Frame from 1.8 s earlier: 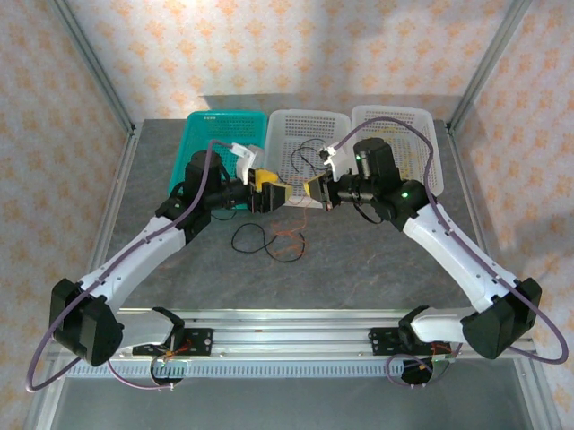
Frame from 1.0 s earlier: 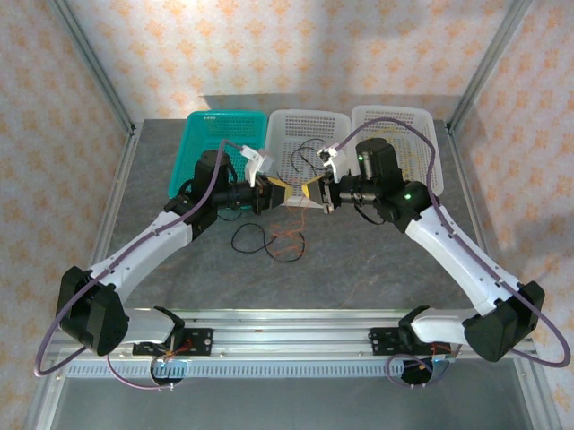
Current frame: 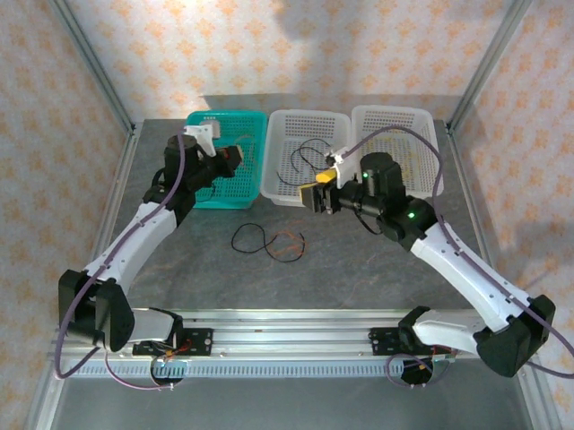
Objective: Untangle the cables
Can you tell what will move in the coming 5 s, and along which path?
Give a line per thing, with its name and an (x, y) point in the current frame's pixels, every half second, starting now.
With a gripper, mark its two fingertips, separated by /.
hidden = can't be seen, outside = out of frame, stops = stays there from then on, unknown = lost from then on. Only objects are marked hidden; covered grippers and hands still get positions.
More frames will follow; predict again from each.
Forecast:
orange cable: (243, 154) (229, 145) (222, 147) (225, 168) (213, 176) stops
orange cable: (287, 245) (287, 245) (287, 245) (287, 245) (287, 245) (287, 245) (287, 245) (287, 245) (287, 245) (287, 245) (292, 234)
robot's left gripper: (240, 149)/(240, 149) (206, 117)/(206, 117) (210, 114)/(210, 114) (214, 145)/(224, 140) (218, 152)/(239, 146) (235, 196)/(256, 194) (242, 226)/(260, 222) (243, 226)/(261, 222) (244, 225)/(262, 222) (244, 225)/(262, 222) (253, 220)/(270, 218)
robot's right gripper: (301, 188)/(317, 178) (290, 199)/(306, 189) (280, 220)/(297, 214) (288, 211)/(306, 207) (307, 217)/(321, 218) (303, 243)/(315, 242) (296, 249)/(306, 248) (296, 250)/(306, 248) (300, 252)/(306, 250) (304, 249)/(304, 249) (311, 225)/(311, 225)

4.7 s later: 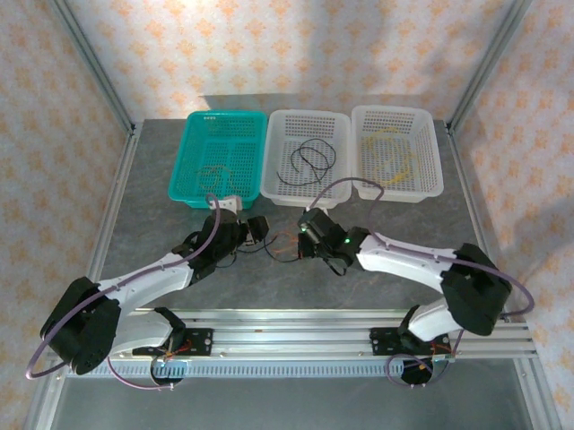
orange cable: (287, 245) (296, 228) (314, 193) (315, 195) (316, 197) (314, 198) (308, 194) (288, 158) (248, 135) (226, 109) (231, 143)
robot's left gripper: (246, 224)/(264, 220) (258, 213)/(275, 214) (275, 179)/(295, 190) (299, 188)/(317, 204) (308, 195)/(319, 204) (312, 199)/(312, 199) (313, 194)/(313, 194) (294, 157)/(294, 157) (256, 128)/(256, 128) (228, 97)/(229, 97) (227, 121)/(227, 121)
robot's right gripper: (305, 241)/(305, 241) (318, 209)/(318, 209) (334, 183)/(334, 183) (339, 175)/(339, 175) (338, 175)/(338, 175) (341, 174)/(341, 174) (341, 170)/(350, 170) (347, 171)/(359, 171) (336, 171)/(348, 171) (298, 179)/(310, 177) (262, 198)/(277, 194)

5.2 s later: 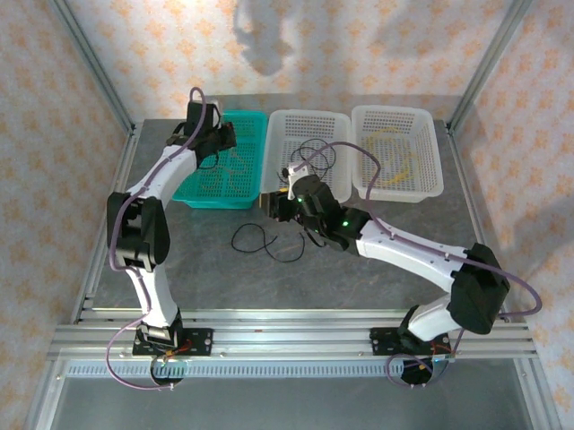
black cable: (267, 243) (267, 243) (267, 243) (267, 243) (267, 243) (267, 243) (267, 243) (269, 245) (282, 239) (294, 210) (295, 203)
robot's left gripper: (230, 135)/(230, 135) (219, 162)/(235, 157) (209, 172)/(234, 165) (223, 223)/(244, 216) (212, 233)/(228, 222) (213, 233)/(226, 221) (212, 235)/(225, 223) (209, 230)/(224, 218) (216, 217)/(232, 207) (226, 206)/(242, 200) (257, 199)/(272, 201)
robot's right gripper: (264, 195)/(280, 192) (271, 197)/(288, 194) (273, 206)/(304, 200) (272, 232)/(290, 226) (261, 232)/(274, 229) (258, 233)/(270, 230) (261, 235)/(269, 233) (270, 238)/(270, 238) (287, 230)/(287, 230) (307, 204)/(307, 204) (306, 191)/(306, 191)

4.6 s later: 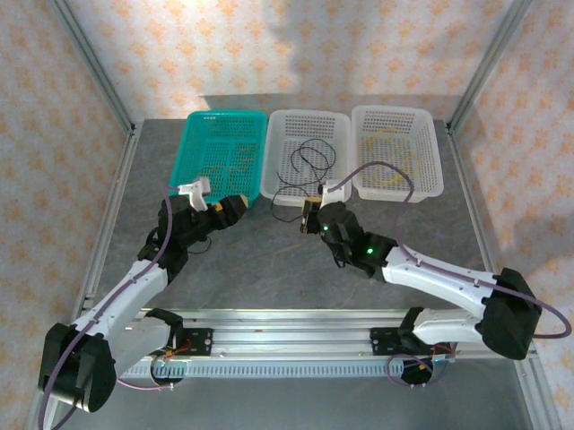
black cable: (297, 204) (295, 202) (299, 201) (301, 171) (302, 148) (302, 154) (305, 171) stops
robot's left gripper: (230, 204)/(245, 199) (261, 198)/(277, 202) (276, 194)/(281, 196) (266, 145)/(275, 145) (263, 115)/(275, 114) (262, 129)/(276, 125) (258, 149)/(273, 146) (267, 154)/(289, 154) (234, 193)/(264, 190) (176, 206)/(207, 195) (150, 216)/(183, 203)
robot's right gripper: (309, 200)/(309, 200) (305, 193)/(305, 193) (309, 191)/(309, 191) (323, 154)/(323, 154) (310, 132)/(310, 132) (310, 137)/(310, 137) (300, 144)/(309, 146) (307, 143)/(333, 148) (336, 189)/(365, 193) (369, 189)/(400, 200) (407, 197)/(436, 215)

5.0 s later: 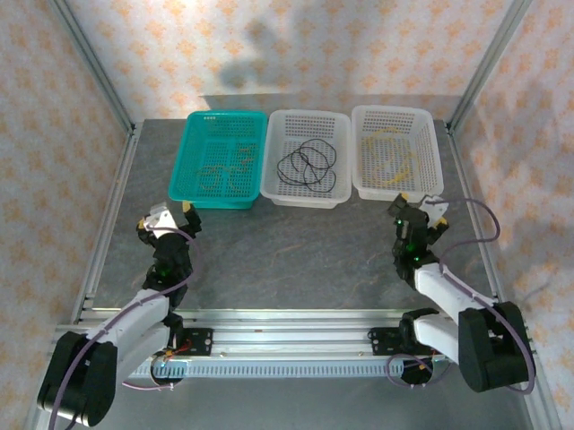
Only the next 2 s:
robot's left gripper: (149, 216)/(182, 204) (154, 215)/(186, 205) (154, 209)/(187, 200) (157, 199)/(189, 191) (161, 200)/(193, 193)
robot's right gripper: (408, 197)/(437, 215) (401, 199)/(430, 214) (397, 192)/(427, 203) (394, 194)/(424, 204) (389, 195)/(419, 202)

